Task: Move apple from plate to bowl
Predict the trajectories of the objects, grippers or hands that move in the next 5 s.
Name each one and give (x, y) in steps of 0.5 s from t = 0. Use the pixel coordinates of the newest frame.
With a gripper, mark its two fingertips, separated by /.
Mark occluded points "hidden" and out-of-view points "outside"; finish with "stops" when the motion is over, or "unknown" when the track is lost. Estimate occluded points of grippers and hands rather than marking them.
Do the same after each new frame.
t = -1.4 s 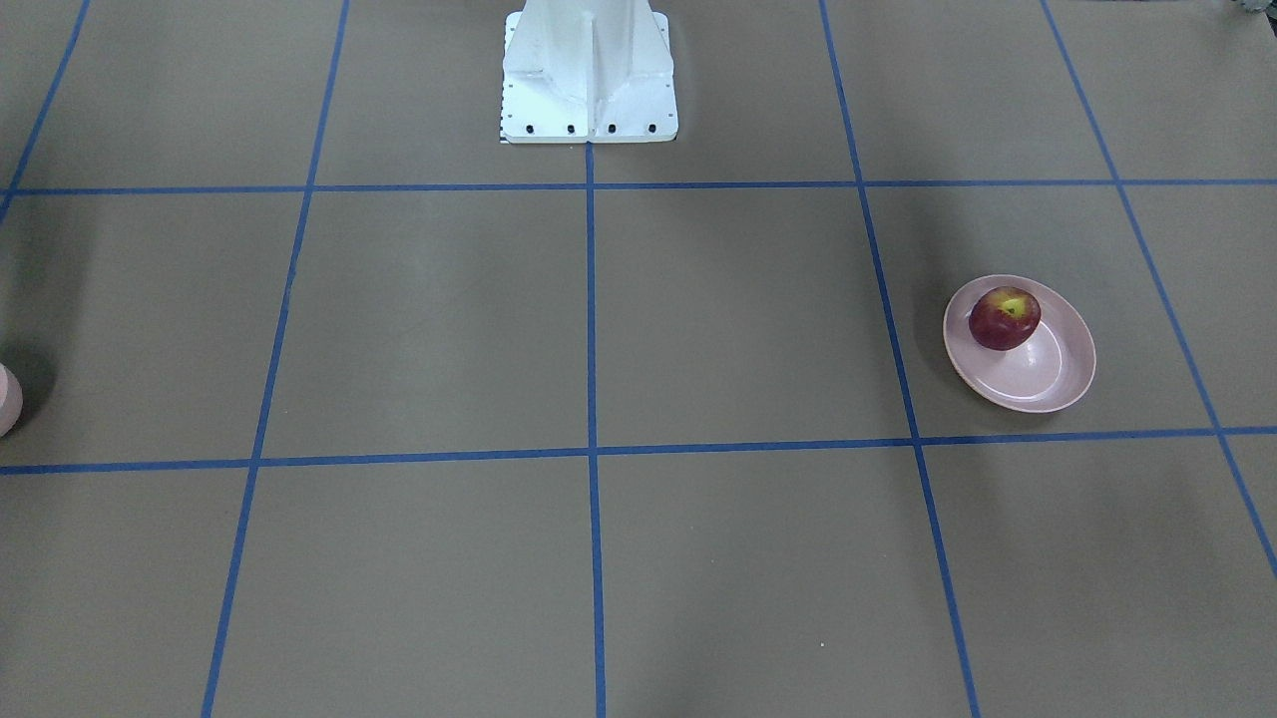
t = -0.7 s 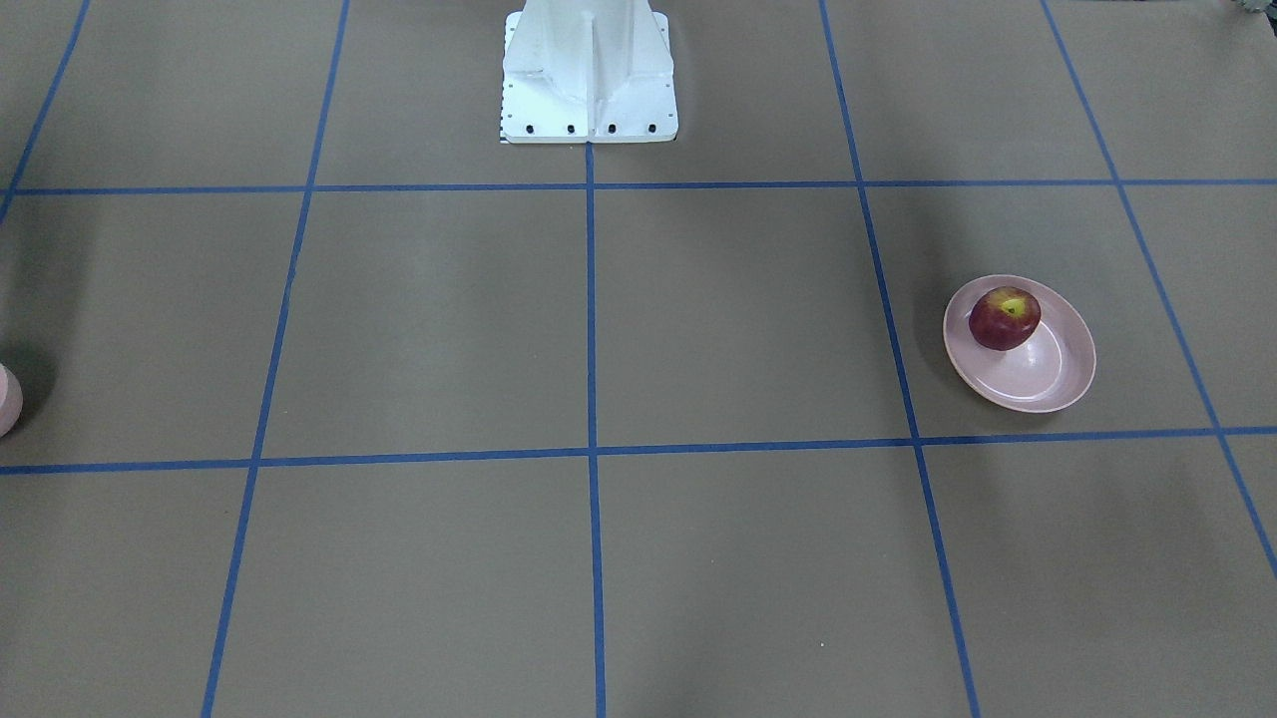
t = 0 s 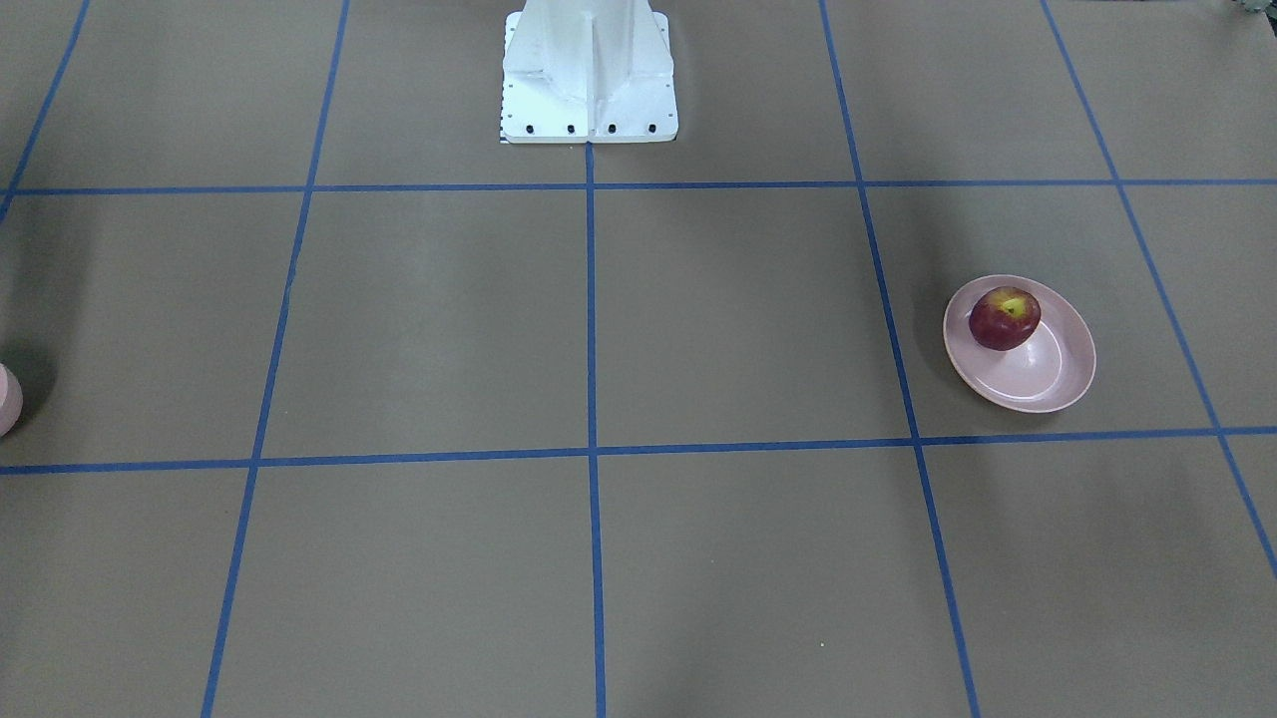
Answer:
small pink bowl: (0, 399) (0, 399) (0, 399) (0, 399) (0, 399) (0, 398) (0, 397) (0, 396) (16, 408) (55, 439) (242, 412)
robot's left gripper: outside outside outside outside outside outside outside outside outside outside (1226, 318)/(1153, 323)
robot's right gripper: outside outside outside outside outside outside outside outside outside (44, 446)/(41, 447) (205, 418)/(202, 418)

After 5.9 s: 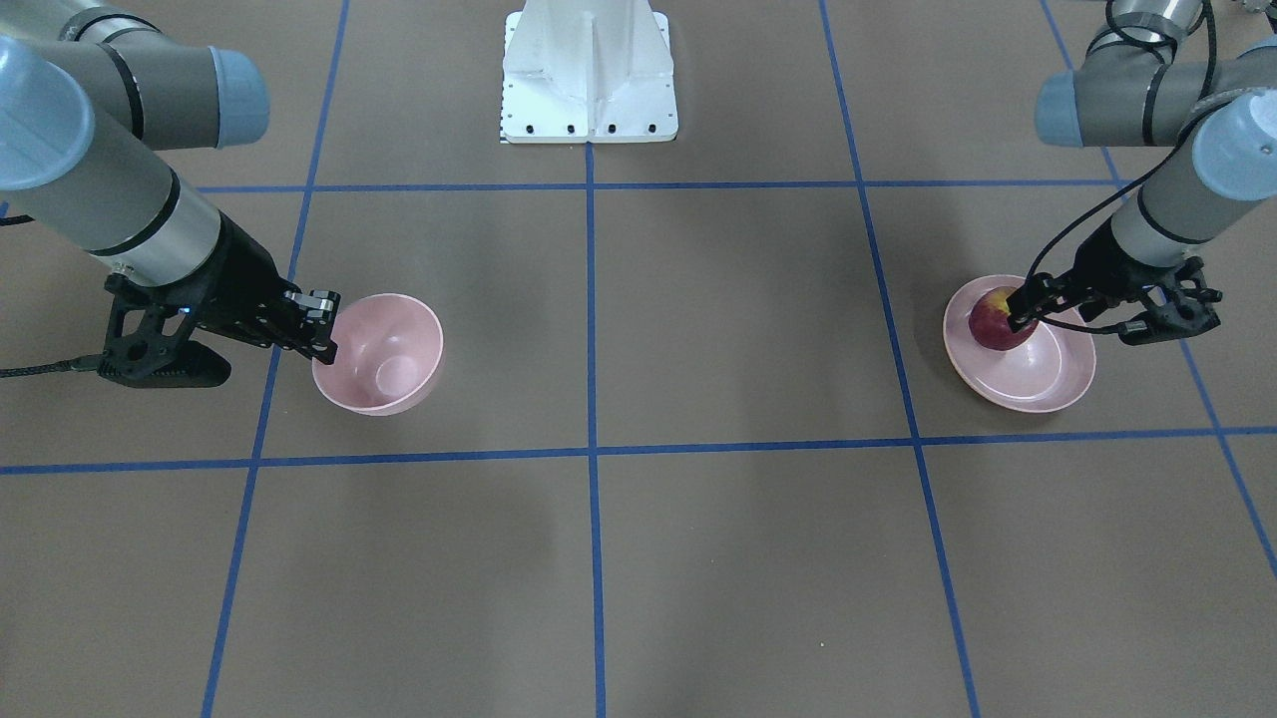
red apple: (1004, 317) (1004, 317) (1004, 317) (1005, 316) (1011, 309) (994, 297) (955, 280) (917, 264) (857, 278) (796, 293) (716, 320)
small pink bowl: (379, 355) (404, 343) (433, 332) (463, 325) (464, 325) (487, 335) (531, 354) (576, 372) (580, 380) (583, 387) (585, 391)
robot's left gripper: (1078, 317)/(1012, 326) (1054, 315)/(989, 324) (1048, 327)/(985, 334) (1041, 328)/(978, 334) (1037, 316)/(979, 322) (1028, 284)/(973, 290) (983, 242)/(920, 251) (940, 257)/(873, 266) (917, 265)/(851, 276) (854, 278)/(788, 291) (736, 307)/(669, 317)
robot's right gripper: (331, 356)/(327, 356) (358, 344)/(354, 344) (397, 331)/(394, 331) (414, 328)/(410, 328) (415, 328)/(411, 328) (418, 326)/(414, 326) (453, 333)/(450, 333) (522, 373)/(519, 373) (543, 385)/(532, 386) (561, 386)/(495, 389) (453, 397)/(375, 396)

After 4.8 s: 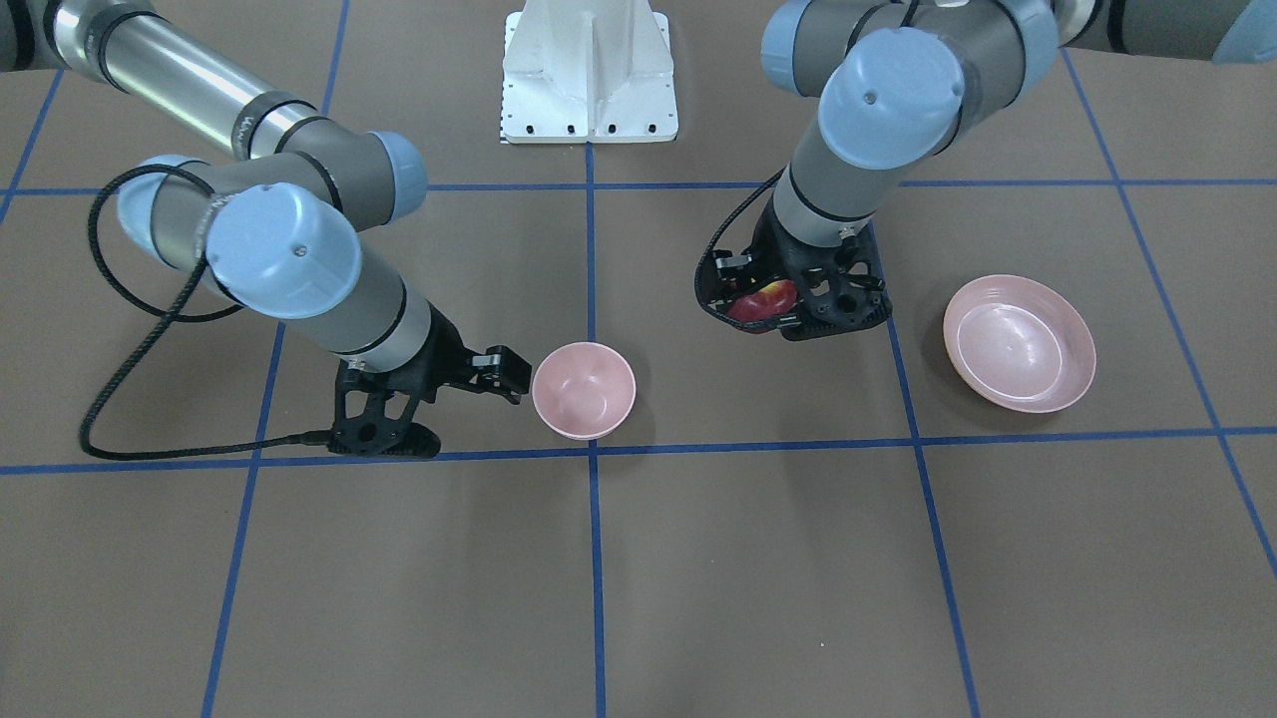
red apple: (762, 301) (658, 342) (605, 372) (584, 395) stops
robot's left gripper: (793, 293)/(728, 304) (677, 324)/(609, 334) (632, 365)/(568, 372) (615, 381)/(552, 387) (616, 393)/(550, 399) (627, 387)/(553, 393) (743, 382)/(665, 380) (975, 367)/(893, 357) (1263, 322)/(1180, 317) outside outside
robot's right gripper: (516, 393)/(439, 393) (378, 398)/(297, 398) (283, 410)/(199, 411) (246, 417)/(159, 419) (243, 417)/(156, 420) (225, 426)/(136, 427) (131, 431)/(36, 440) outside outside outside outside

